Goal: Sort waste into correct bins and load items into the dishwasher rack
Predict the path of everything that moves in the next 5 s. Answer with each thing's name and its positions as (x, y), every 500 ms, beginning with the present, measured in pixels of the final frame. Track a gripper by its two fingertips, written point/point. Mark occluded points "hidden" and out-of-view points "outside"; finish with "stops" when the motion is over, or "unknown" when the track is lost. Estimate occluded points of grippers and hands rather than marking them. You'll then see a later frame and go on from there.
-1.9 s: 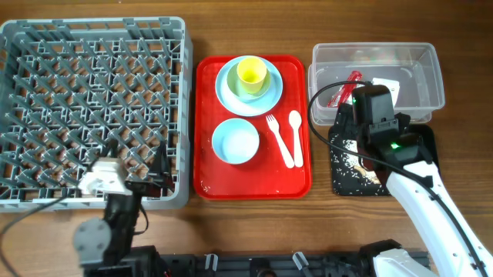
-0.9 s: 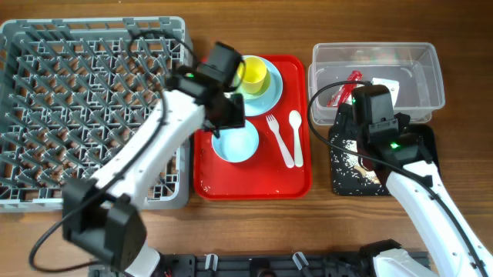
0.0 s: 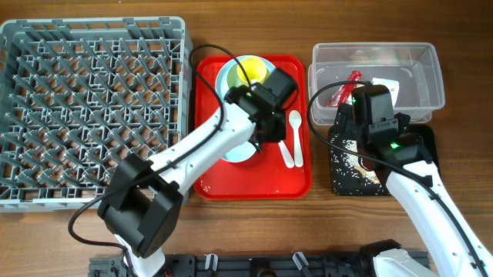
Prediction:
light blue bowl: (235, 141) (235, 141) (235, 141) (235, 141) (229, 128) (220, 106) (210, 85) (191, 61) (166, 36) (164, 44) (154, 58)
robot's left gripper: (265, 133)/(275, 133) (221, 130)/(235, 130) (212, 135)/(221, 134) (237, 124)/(244, 123) (257, 137)/(268, 137) (260, 139)/(261, 139) (269, 122)/(269, 122) (158, 35)/(158, 35) (160, 36)/(160, 36) (161, 45)/(161, 45) (130, 48)/(126, 38)

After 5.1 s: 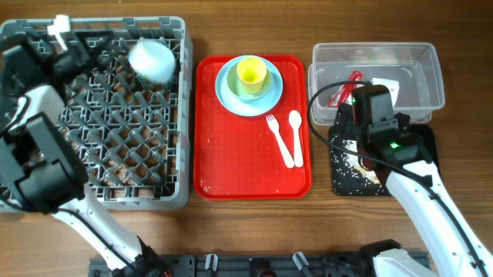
yellow cup: (251, 74) (251, 74) (251, 74) (251, 74) (251, 74) (251, 74) (251, 74) (251, 74) (251, 74) (246, 68) (222, 40)
robot's left gripper: (120, 47)/(115, 36) (175, 33)/(174, 21) (226, 68)/(255, 58) (234, 68)/(240, 66) (257, 69)/(268, 68) (253, 36)/(266, 35) (266, 61)/(276, 61) (263, 68)/(270, 68) (263, 76)/(267, 76) (264, 71)/(265, 71) (225, 28)/(225, 28)

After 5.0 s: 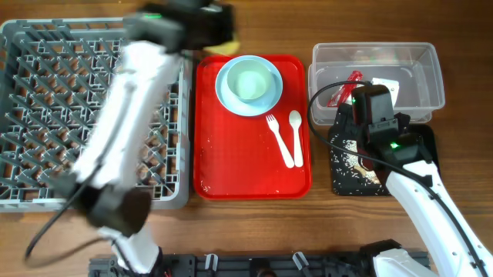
yellow cup: (222, 40) (174, 69) (172, 86) (171, 86) (164, 89) (164, 95) (165, 96) (165, 96) (165, 96) (164, 98) (162, 102)
robot's left gripper: (225, 28)/(225, 28) (149, 60)/(149, 59) (157, 75)/(157, 74) (163, 87)/(163, 87) (148, 102)/(151, 92) (128, 68)/(133, 65) (172, 67)/(172, 67) (164, 86)/(164, 86) (161, 79)/(161, 79) (164, 85)/(164, 85) (160, 93)/(160, 93)

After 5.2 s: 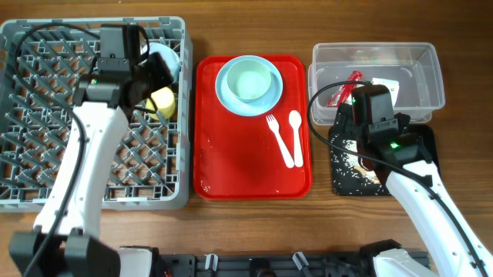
light green bowl: (249, 80) (249, 80) (249, 80) (249, 80) (220, 94) (182, 113) (159, 125) (156, 127) (159, 130) (160, 134) (158, 137)
robot's left gripper: (158, 73)/(167, 69) (236, 63)/(260, 61) (266, 71)/(280, 73) (268, 85)/(271, 85) (265, 81)/(265, 81) (161, 125)/(161, 125) (144, 115)/(143, 115) (128, 118)/(125, 107) (141, 121)/(149, 111) (147, 123)/(151, 120) (109, 138)/(133, 117)

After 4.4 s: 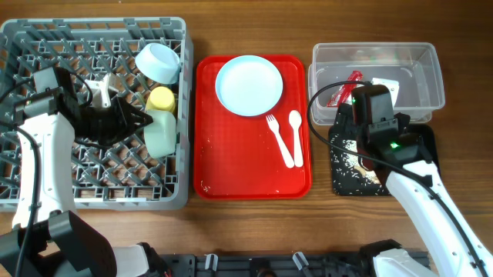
light green bowl: (160, 133) (159, 137) (157, 140) (153, 146) (148, 148) stops
robot's left gripper: (148, 122)/(152, 119) (109, 138)/(135, 118) (140, 125)/(172, 110) (151, 146)/(183, 133) (182, 107)/(214, 99) (250, 77)/(277, 74) (278, 83)/(294, 85) (267, 99)/(289, 101) (269, 139)/(305, 140) (270, 133)/(287, 128) (275, 127)/(282, 124)

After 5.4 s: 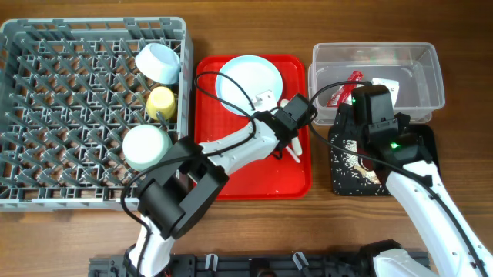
white plastic fork: (283, 139) (260, 122) hidden hidden hidden (112, 95) (113, 94) (114, 94) (114, 94) hidden (114, 94)
robot's left gripper: (275, 129)/(275, 129) (252, 95)/(252, 95) (123, 77)/(126, 77) (109, 81)/(124, 84) (149, 69)/(150, 69) (129, 87)/(131, 87) (116, 79)/(118, 79) (131, 82)/(131, 82) (110, 73)/(113, 73) (156, 39)/(189, 38) (271, 98)/(289, 98)

